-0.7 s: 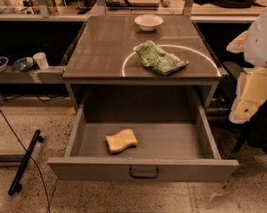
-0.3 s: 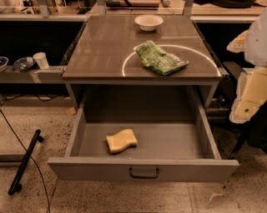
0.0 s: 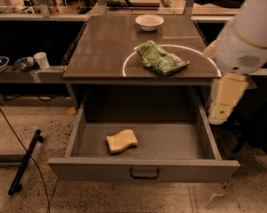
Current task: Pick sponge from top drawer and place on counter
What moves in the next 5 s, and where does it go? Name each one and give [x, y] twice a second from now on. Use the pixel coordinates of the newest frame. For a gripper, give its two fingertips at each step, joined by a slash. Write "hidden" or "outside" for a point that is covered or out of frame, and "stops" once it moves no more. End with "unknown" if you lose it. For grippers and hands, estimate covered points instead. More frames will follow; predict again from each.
robot gripper with yellow fingers: [214, 122]/[204, 54] [174, 134]/[169, 73] [162, 139]/[156, 80] [161, 140]/[150, 83] [150, 144]/[133, 100] [139, 149]/[118, 119] [131, 151]/[111, 128] [124, 152]/[107, 130] [121, 149]/[110, 133] [120, 146]/[115, 136] [121, 145]/[116, 136]

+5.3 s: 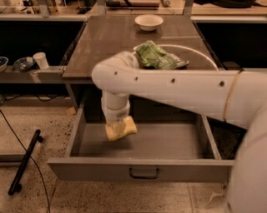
yellow sponge: [121, 128] [112, 96] [100, 70] [90, 69] [80, 68] [77, 62] [88, 47] [95, 43] [101, 39] [100, 34] [102, 39]
robot gripper with yellow fingers: [118, 135]/[115, 125] [109, 103]/[106, 92] [95, 77]/[94, 65] [83, 74]/[85, 63] [71, 71]/[75, 61] [67, 63]/[73, 55] [77, 47]/[84, 40] [84, 42]/[92, 36] [91, 37]/[99, 32] [90, 32]/[100, 28] [93, 38]/[107, 33]

